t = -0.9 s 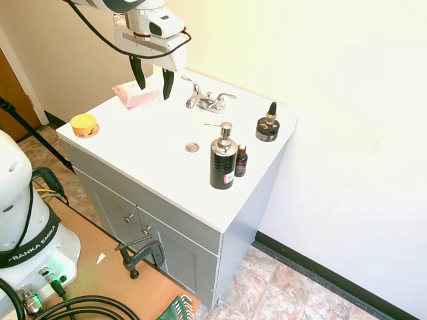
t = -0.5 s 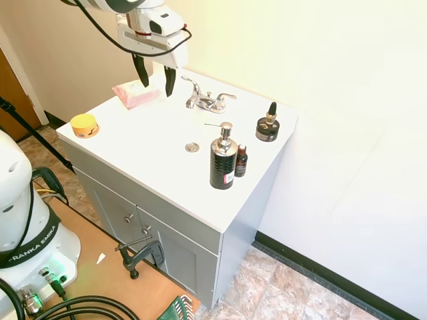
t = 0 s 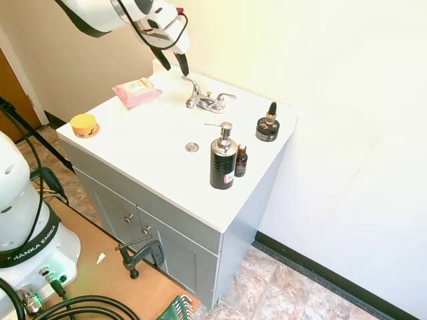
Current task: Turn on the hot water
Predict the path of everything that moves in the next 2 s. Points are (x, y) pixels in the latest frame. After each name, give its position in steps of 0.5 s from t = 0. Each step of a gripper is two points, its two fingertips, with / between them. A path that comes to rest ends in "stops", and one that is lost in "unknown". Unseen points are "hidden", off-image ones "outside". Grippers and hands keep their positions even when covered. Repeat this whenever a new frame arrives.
robot gripper: (169, 70)/(186, 75) (182, 66)/(198, 72) (189, 75)/(204, 81) (187, 83)/(202, 89) (187, 91)/(203, 95)

